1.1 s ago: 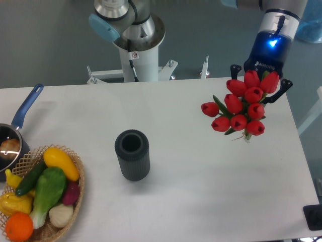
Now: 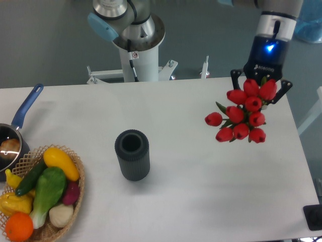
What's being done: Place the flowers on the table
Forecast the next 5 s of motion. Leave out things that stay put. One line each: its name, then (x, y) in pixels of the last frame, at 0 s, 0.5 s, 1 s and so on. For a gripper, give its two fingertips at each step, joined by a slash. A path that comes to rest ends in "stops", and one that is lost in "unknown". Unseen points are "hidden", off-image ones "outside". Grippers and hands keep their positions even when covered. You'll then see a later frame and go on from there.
bouquet of red tulips: (245, 112) (232, 128) (220, 140) (212, 147) (210, 152) (210, 155) (210, 158) stops
gripper: (260, 116)/(245, 112) (252, 119)/(239, 117) (234, 135)/(223, 131) (222, 145)/(212, 140) (220, 149)/(211, 144) (219, 152)/(208, 146) (226, 154)/(205, 143) (265, 121)/(234, 114) (296, 103)/(259, 105) (316, 67)/(277, 70) (316, 55)/(277, 57)

